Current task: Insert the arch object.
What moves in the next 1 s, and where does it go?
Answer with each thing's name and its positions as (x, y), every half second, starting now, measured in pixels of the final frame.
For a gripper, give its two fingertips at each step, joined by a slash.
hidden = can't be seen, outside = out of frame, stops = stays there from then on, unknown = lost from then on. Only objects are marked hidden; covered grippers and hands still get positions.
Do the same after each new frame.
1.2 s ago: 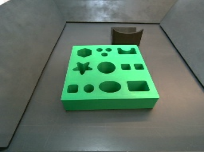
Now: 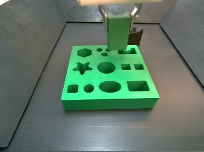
green arch block: (118, 31) (125, 36) (130, 43)
robot gripper: (106, 30)/(131, 30) (114, 36)/(137, 35) (119, 43)/(140, 42)

